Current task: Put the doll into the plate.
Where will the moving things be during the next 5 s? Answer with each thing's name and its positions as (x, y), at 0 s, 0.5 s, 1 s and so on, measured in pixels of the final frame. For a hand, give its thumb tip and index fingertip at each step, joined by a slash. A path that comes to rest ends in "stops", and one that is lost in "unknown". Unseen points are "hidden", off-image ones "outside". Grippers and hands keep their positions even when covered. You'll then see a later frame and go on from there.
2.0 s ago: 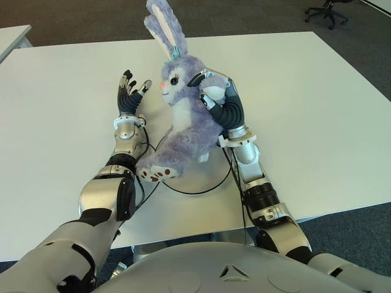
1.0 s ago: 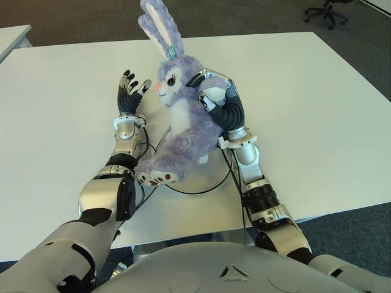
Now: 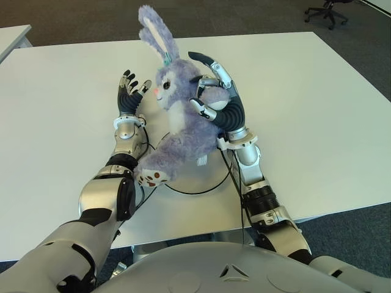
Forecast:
right robot hand: (191, 100)/(189, 54) (196, 104)/(195, 43) (197, 106)/(195, 42) (196, 108)/(195, 42) (197, 109)/(196, 42) (199, 109)/(198, 42) (208, 108)/(205, 45) (216, 107)/(215, 51) (223, 104)/(225, 50) (229, 99)/(234, 49) (234, 93)/(242, 49)

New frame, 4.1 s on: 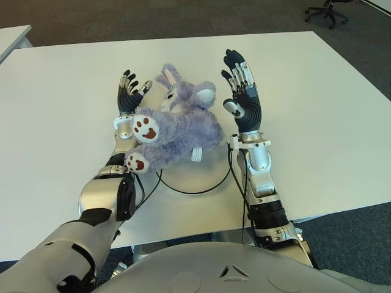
right robot hand: (225, 103)/(228, 49) (230, 97)/(236, 49) (236, 92)/(244, 49) (240, 86)/(250, 47) (239, 76)/(251, 41) (238, 67)/(252, 34) (232, 65)/(247, 34) (225, 66)/(240, 35) (218, 68)/(234, 39) (215, 74)/(231, 50) (217, 77)/(231, 58)

